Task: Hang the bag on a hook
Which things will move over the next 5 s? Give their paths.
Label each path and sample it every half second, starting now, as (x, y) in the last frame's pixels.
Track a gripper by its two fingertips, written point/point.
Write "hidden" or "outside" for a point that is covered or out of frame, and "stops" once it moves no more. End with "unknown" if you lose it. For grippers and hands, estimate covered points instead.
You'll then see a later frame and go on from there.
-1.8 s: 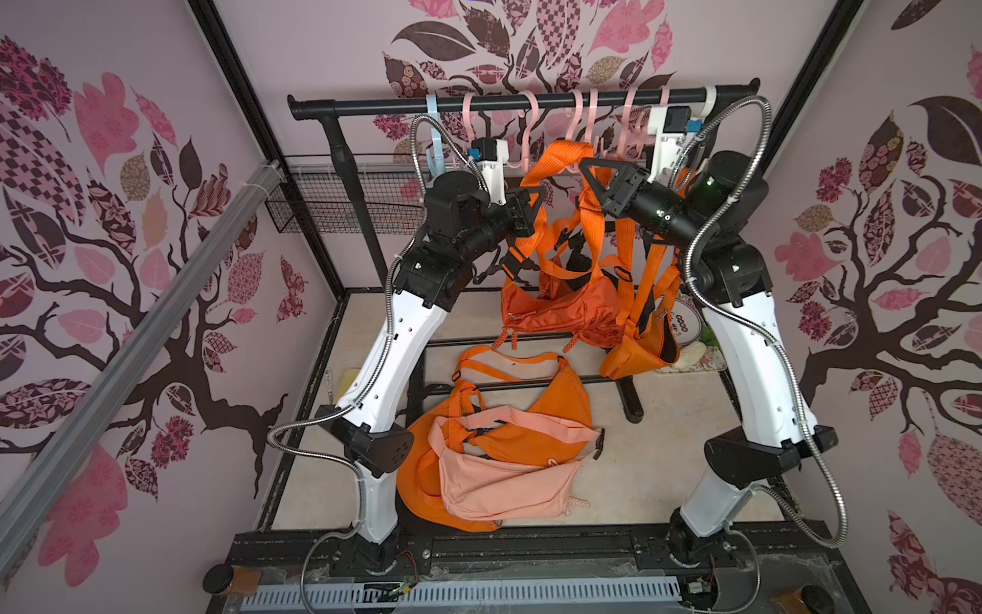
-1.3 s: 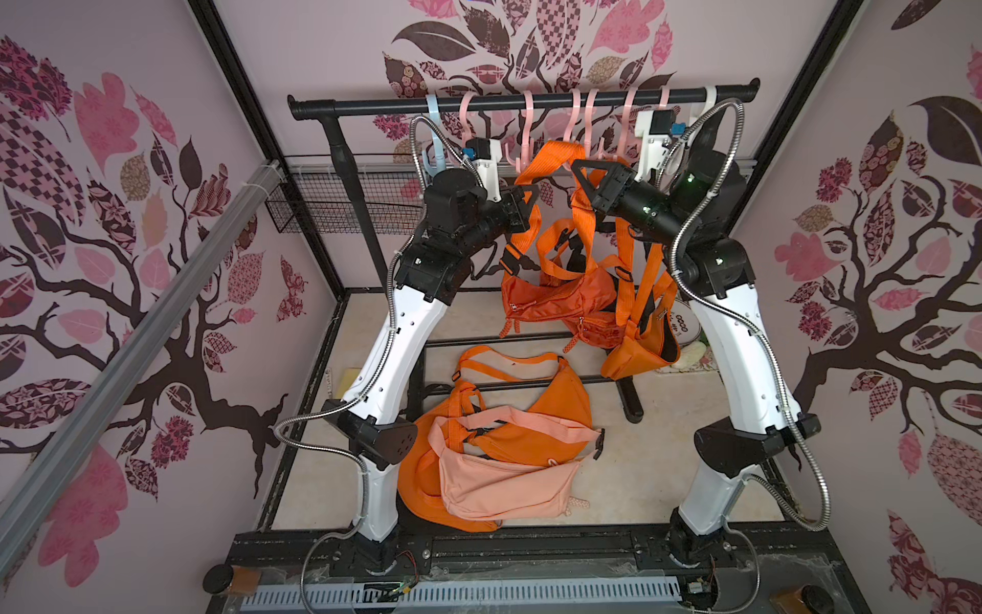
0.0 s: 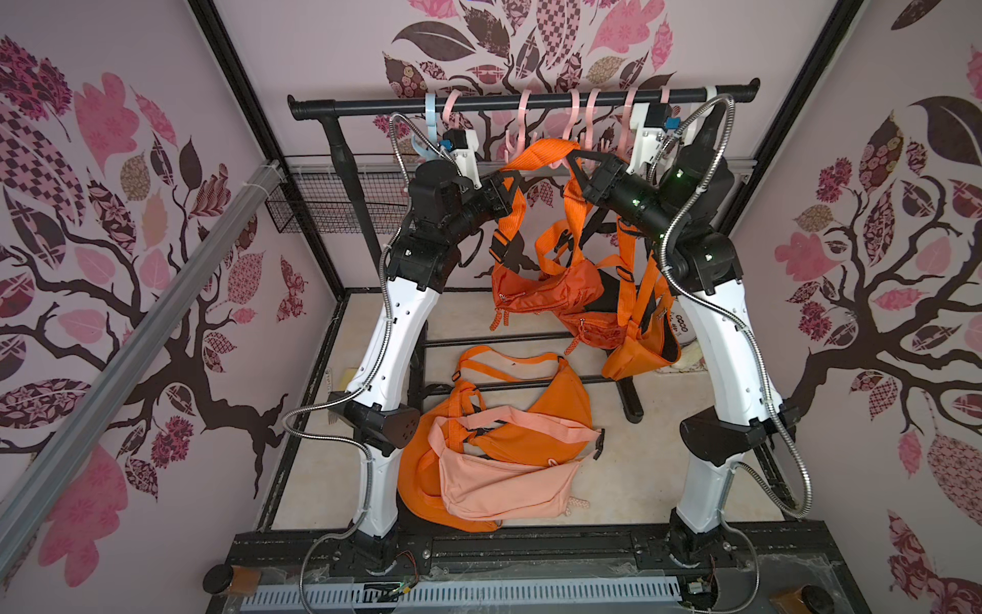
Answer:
dark orange waist bag: (546, 270) (545, 268) (544, 266) (539, 269) (539, 273) (541, 289) (545, 298) (549, 304) (557, 315) stops
orange crescent bag: (537, 421) (537, 421) (537, 421) (537, 421) (537, 421) (538, 422) (539, 425) (539, 426) (540, 427) (546, 438) (549, 445)
black clothes rack: (525, 253) (525, 253) (525, 253) (525, 253) (525, 253) (524, 258) (522, 262) (523, 263) (525, 264) (542, 276) (548, 279)
left gripper: (516, 170)/(519, 175) (513, 165)/(516, 170) (510, 162)/(513, 167) (508, 169)/(511, 173) (503, 181)/(506, 186) (506, 194)/(509, 198) (517, 206)/(523, 211) (528, 231)/(542, 235) (522, 256)/(542, 259) (493, 294)/(516, 294) (474, 322)/(497, 319)
right gripper: (569, 152)/(568, 157) (573, 146)/(571, 151) (575, 142)/(573, 147) (571, 147)/(569, 152) (568, 155)/(566, 160) (574, 165)/(573, 170) (574, 169)/(571, 175) (586, 171)/(580, 180) (609, 178)/(603, 187) (624, 186)/(616, 195) (644, 160)/(631, 179)

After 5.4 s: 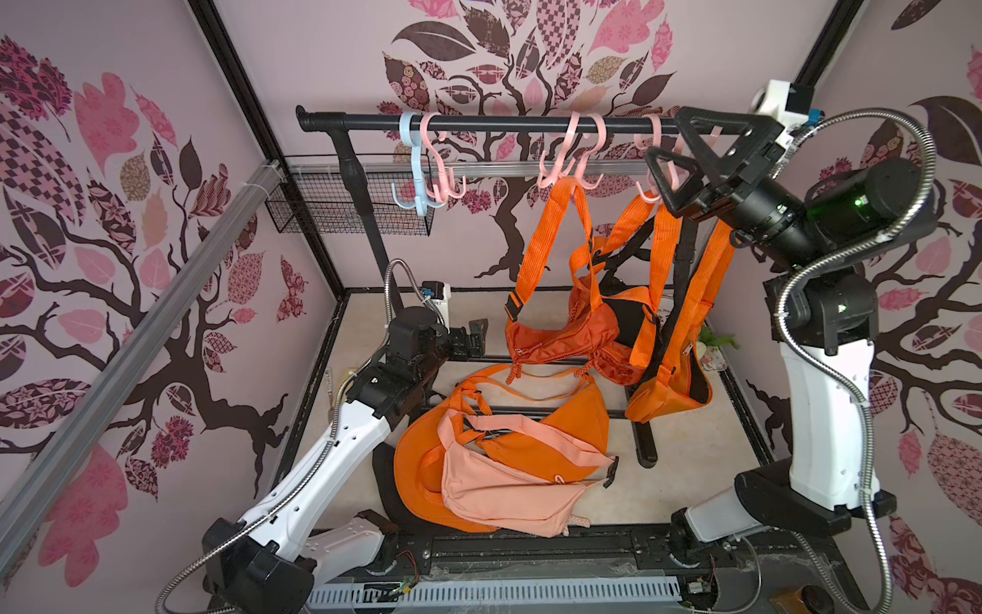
pink shoulder bag: (514, 488) (514, 488) (514, 488) (514, 488) (514, 488) (515, 486) (520, 479) (535, 468) (561, 455) (595, 389) (599, 366)
left gripper: (465, 322)/(488, 319) (463, 322)/(486, 319) (459, 327)/(482, 324) (433, 357)/(456, 354) (435, 361)/(458, 360) (449, 370)/(475, 372) (490, 392)/(517, 403) (526, 392)/(546, 405) (548, 349)/(556, 356) (580, 262)/(584, 266) (594, 230)/(598, 234)
right gripper: (678, 111)/(648, 150) (674, 109)/(641, 147) (627, 309)/(618, 330) (580, 439)/(568, 446) (584, 447)/(577, 453) (582, 431)/(579, 435) (587, 400)/(584, 404) (601, 388)/(598, 393) (626, 369)/(622, 374) (661, 272)/(657, 277) (671, 200)/(666, 204)

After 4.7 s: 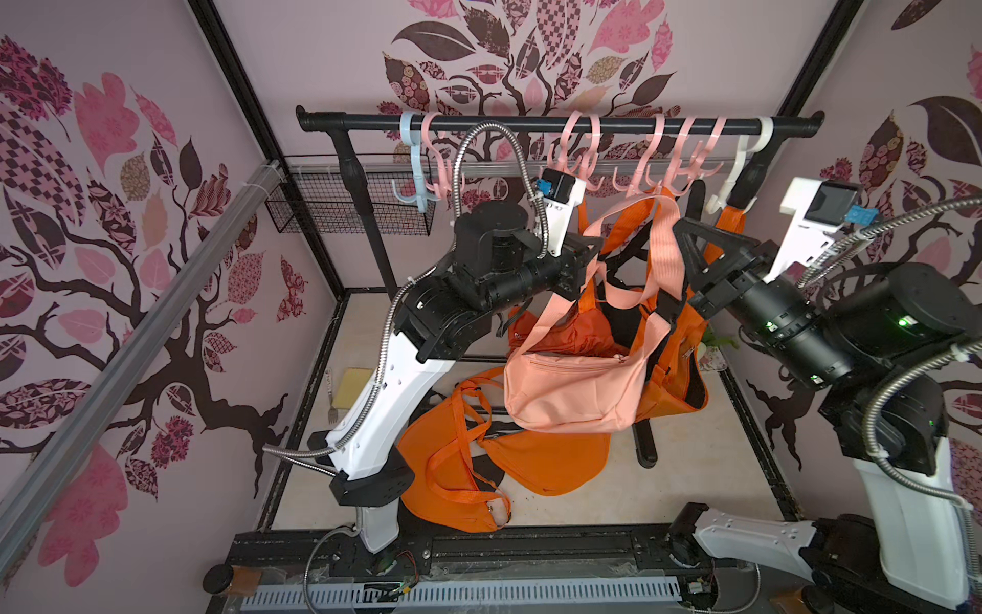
dark orange waist bag: (563, 315) (562, 310) (561, 305) (560, 301) (558, 305) (555, 309) (554, 303) (571, 303) (583, 313) (582, 319) (575, 304)
pink shoulder bag: (583, 373) (614, 359) (600, 352) (589, 349) (590, 357) (590, 360) (585, 353) (602, 354) (625, 360) (634, 365) (609, 348)
left gripper: (597, 239)/(601, 244) (591, 221)/(595, 226) (588, 228)/(594, 232) (581, 237)/(590, 242) (542, 259)/(565, 262) (468, 287)/(494, 285) (443, 307)/(466, 304) (463, 286)/(487, 282) (503, 224)/(534, 229) (544, 178)/(582, 192) (549, 173)/(589, 186)
right gripper: (678, 221)/(674, 226) (664, 181)/(660, 186) (652, 198)/(646, 204) (644, 214)/(636, 223) (656, 223)/(639, 243) (625, 227)/(599, 243) (515, 258)/(494, 269) (544, 261)/(530, 265) (576, 264)/(563, 266) (594, 280)/(573, 287) (598, 294)/(575, 306)

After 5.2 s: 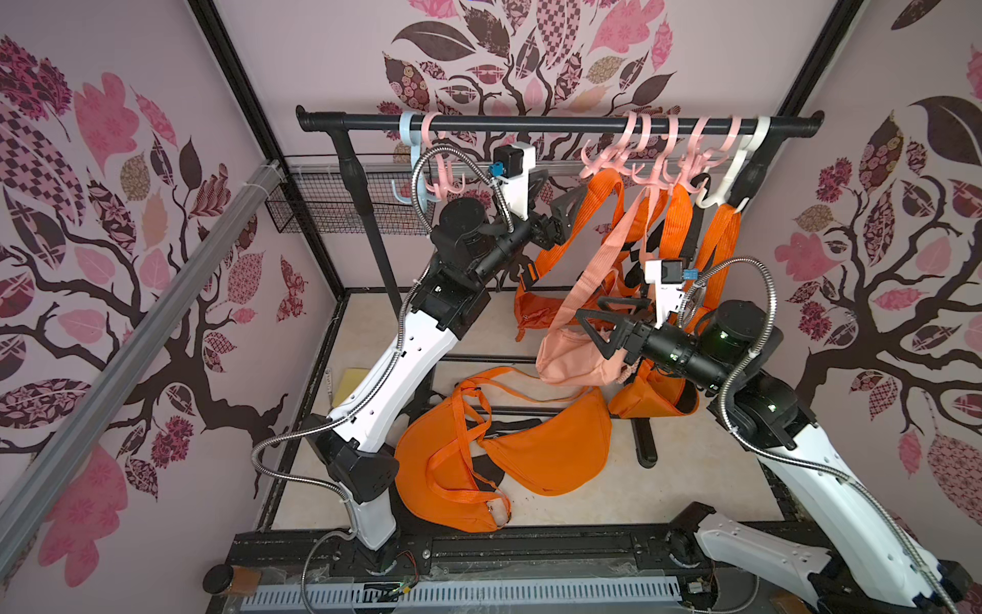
dark orange waist bag: (571, 295) (571, 308) stops
pink shoulder bag: (594, 338) (601, 346) (611, 355) (601, 346) (603, 353) stops
large orange shoulder bag: (447, 470) (447, 470) (447, 470) (447, 470) (447, 468) (445, 467) (457, 457) (491, 465) (510, 468) (543, 423) (539, 323)
left gripper: (548, 173)/(588, 186) (508, 247)/(539, 251) (428, 328)/(455, 329) (392, 349)/(418, 348) (390, 350)/(416, 348) (398, 354)/(424, 353) (436, 381)/(464, 391) (463, 397)/(484, 410) (485, 395)/(491, 401) (494, 311)/(499, 315) (518, 190)/(523, 195)
right gripper: (598, 299)/(575, 315) (567, 355)/(543, 378) (517, 436)/(503, 452) (474, 466)/(463, 478) (470, 458)/(465, 465) (475, 439)/(471, 443) (483, 407)/(482, 412) (491, 413)/(489, 417) (505, 423)/(503, 427) (571, 334)/(568, 339) (594, 195)/(590, 200)

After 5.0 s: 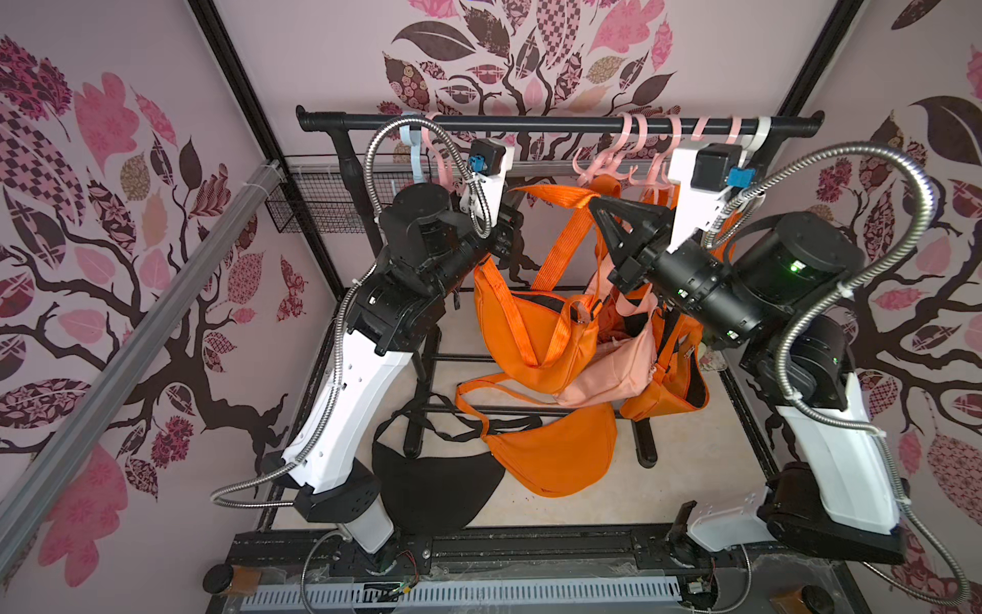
large orange shoulder bag: (537, 324) (560, 315) (542, 315) (548, 313) (543, 311) (532, 311) (515, 315) (519, 311) (517, 309) (512, 313) (519, 319)
left gripper: (517, 190)/(522, 195) (537, 187)/(542, 192) (535, 196)/(540, 201) (529, 183)/(534, 187) (526, 187)/(531, 192) (508, 195)/(513, 199) (495, 200)/(500, 204) (494, 200)/(499, 204) (487, 198)/(492, 203) (465, 195)/(470, 199) (486, 209)/(498, 213)
right gripper: (594, 198)/(589, 203) (603, 153)/(598, 158) (589, 169)/(586, 173) (600, 158)/(597, 163) (593, 170)/(589, 175) (586, 188)/(580, 194) (600, 199)/(585, 204) (579, 205)/(559, 210) (571, 195)/(561, 199) (590, 205)/(578, 208) (611, 203)/(590, 205)

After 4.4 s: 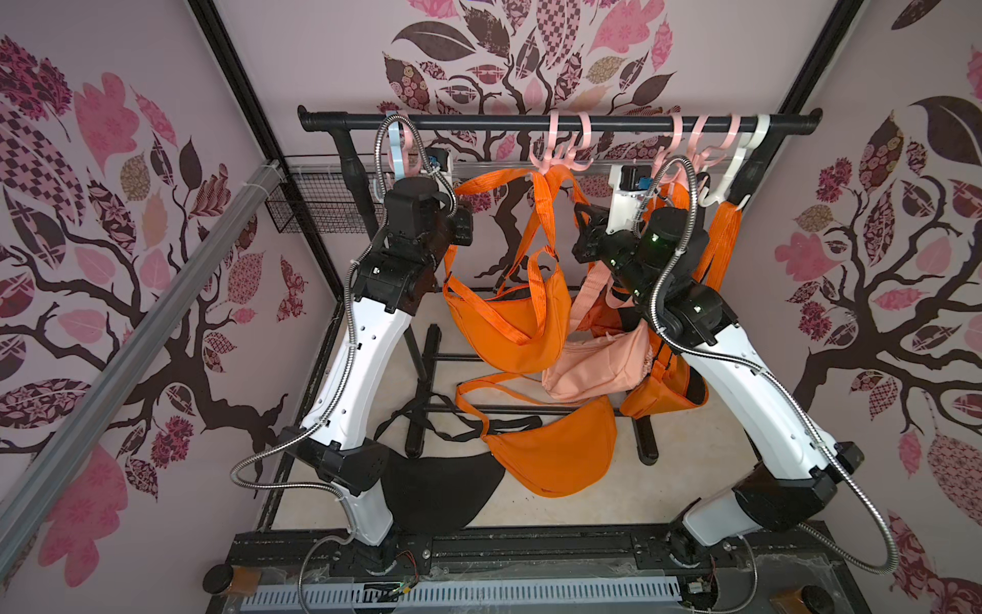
large orange shoulder bag: (511, 312) (517, 318) (524, 325) stops
orange crescent bag: (552, 448) (552, 448) (552, 448) (552, 448) (552, 448) (552, 448) (552, 448) (552, 448) (552, 451) (552, 462) (552, 472)
left gripper: (460, 192)/(465, 196) (482, 206)/(493, 211) (503, 220)/(520, 225) (502, 251)/(525, 255) (470, 307)/(495, 308) (429, 357)/(456, 355) (387, 370)/(414, 367) (381, 371)/(407, 368) (384, 370)/(410, 367) (416, 379)/(443, 385) (448, 388)/(477, 403)
right gripper: (586, 206)/(575, 209) (607, 203)/(588, 206) (627, 201)/(600, 203) (624, 234)/(594, 240) (583, 320)/(560, 337) (532, 408)/(514, 430) (477, 423)/(465, 434) (466, 416)/(458, 424) (471, 414)/(468, 419) (471, 400)/(469, 406) (471, 387)/(469, 393)

